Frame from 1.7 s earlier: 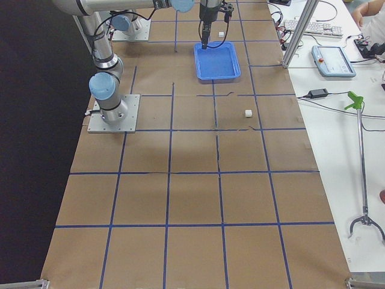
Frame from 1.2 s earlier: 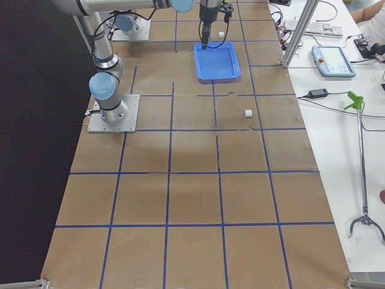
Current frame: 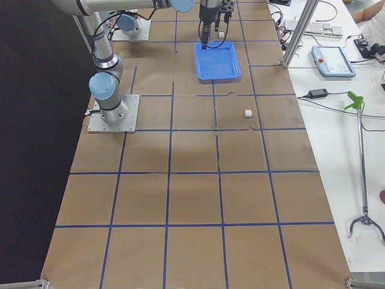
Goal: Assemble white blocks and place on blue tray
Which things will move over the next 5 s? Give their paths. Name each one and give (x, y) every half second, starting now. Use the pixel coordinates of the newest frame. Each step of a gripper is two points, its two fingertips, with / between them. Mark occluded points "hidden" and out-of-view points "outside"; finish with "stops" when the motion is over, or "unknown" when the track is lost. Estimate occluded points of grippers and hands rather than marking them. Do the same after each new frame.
small white block: (221, 34) (221, 34) (221, 34) hidden hidden hidden hidden hidden (211, 59) stops
robot's left gripper: (218, 24)/(217, 31) (220, 30)/(220, 37) (221, 33)/(220, 36) (223, 31)/(222, 34) (224, 34)/(221, 37) (219, 47)/(214, 48) (215, 54)/(210, 55) (214, 57)/(209, 58) (221, 50)/(208, 52) (217, 24)/(203, 26) outside/(194, 3)
robot's right gripper: (206, 37)/(204, 49) (206, 37)/(204, 49) (207, 38)/(205, 50) (210, 42)/(212, 54) (218, 54)/(226, 66) (228, 71)/(243, 80) (240, 88)/(259, 91) (244, 95)/(261, 94) (244, 104)/(259, 104) (242, 111)/(258, 111) (241, 113)/(256, 114)

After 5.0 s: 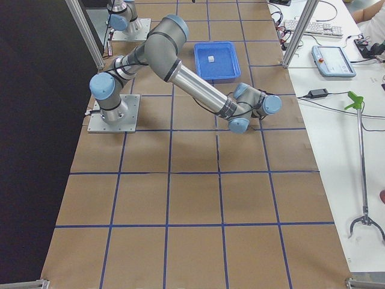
robot's left gripper: outside/(195, 3) outside outside stops
robot's right gripper: (241, 113)/(256, 114) (245, 113)/(252, 113) (249, 112)/(255, 113) (251, 98)/(257, 98) (233, 73)/(239, 73) (221, 60)/(226, 60) (215, 55)/(221, 54) (213, 60)/(219, 60) (210, 63)/(215, 63) stops

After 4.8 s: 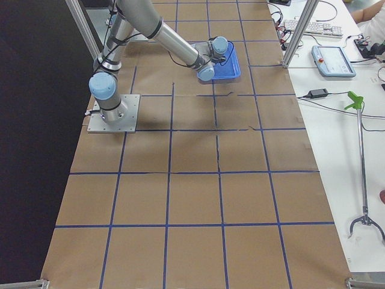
robot's right gripper: (210, 62)/(215, 63) (210, 62)/(215, 63) (209, 62)/(215, 63) (209, 63)/(214, 63) (209, 63)/(214, 63) (209, 63)/(214, 63) (208, 62)/(215, 63) (207, 61)/(217, 61) (212, 55)/(225, 56) (218, 50)/(231, 55) (221, 54)/(230, 64)

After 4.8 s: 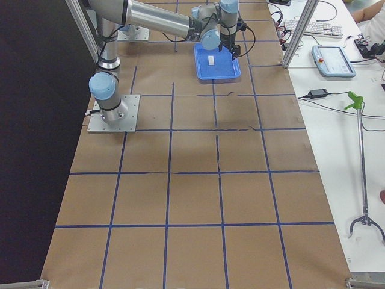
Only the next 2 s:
robot's right gripper: (221, 51)/(233, 60) (217, 52)/(222, 64) (212, 36)/(212, 48) (210, 38)/(209, 50) (208, 40)/(208, 51)

